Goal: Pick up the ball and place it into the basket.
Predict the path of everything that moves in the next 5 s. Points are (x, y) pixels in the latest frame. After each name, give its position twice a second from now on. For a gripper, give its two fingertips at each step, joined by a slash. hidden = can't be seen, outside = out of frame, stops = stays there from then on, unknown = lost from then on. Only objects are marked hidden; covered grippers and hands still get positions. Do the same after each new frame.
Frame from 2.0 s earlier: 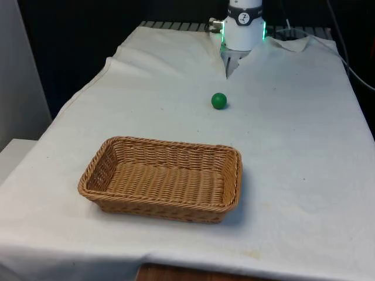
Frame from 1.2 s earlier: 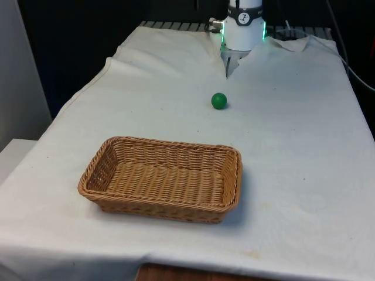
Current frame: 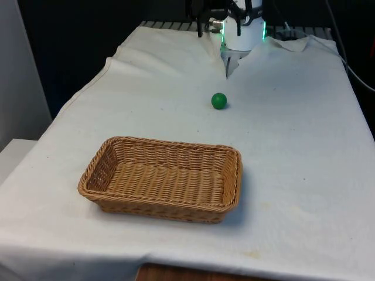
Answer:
green ball: (219, 101) (219, 101) (219, 101) (219, 101) (219, 101) (219, 101) (219, 101) (217, 101) (215, 98) (217, 91) (220, 83)
black two-finger gripper: (200, 36)/(239, 35) (202, 47)/(240, 45) (202, 58)/(239, 57) (203, 69)/(239, 69) (204, 78)/(239, 79) (203, 88)/(237, 91) (200, 96)/(234, 100) (201, 100)/(228, 104) (206, 101)/(224, 104) (208, 95)/(227, 97) (210, 88)/(229, 89)

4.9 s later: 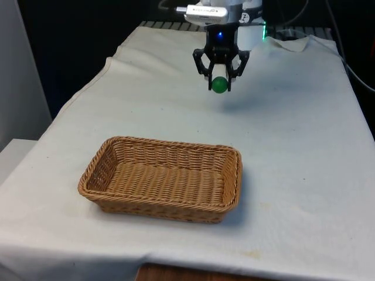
green ball: (220, 85) (221, 78) (218, 68) (214, 65) (211, 76) (208, 96) (205, 116) (203, 135) (185, 165) (144, 193) (139, 192)
black two-finger gripper: (210, 90)/(229, 91) (211, 83)/(231, 83) (207, 74)/(229, 74) (203, 72)/(226, 71) (199, 83)/(223, 83) (196, 102)/(220, 102) (193, 123)/(217, 123) (191, 141)/(215, 141) (186, 150)/(219, 150) (180, 143)/(227, 143) (186, 125)/(233, 124)

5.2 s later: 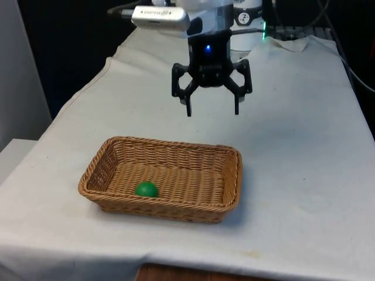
black two-finger gripper: (189, 115)/(237, 114) (196, 95)/(244, 92) (204, 83)/(250, 78) (211, 77)/(256, 71) (213, 71)/(256, 65) (207, 71)/(251, 66) (207, 61)/(249, 56) (209, 49)/(250, 44) (215, 46)/(256, 41) (223, 47)/(264, 43) (225, 50)/(267, 46)

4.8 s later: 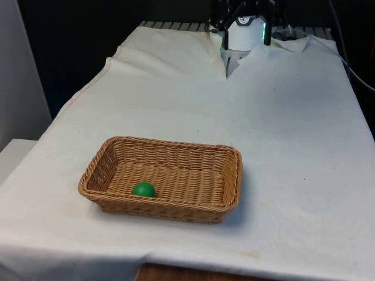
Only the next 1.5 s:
black two-finger gripper: (226, 49)/(267, 44) (225, 51)/(267, 48) (224, 54)/(267, 52) (224, 49)/(269, 48)

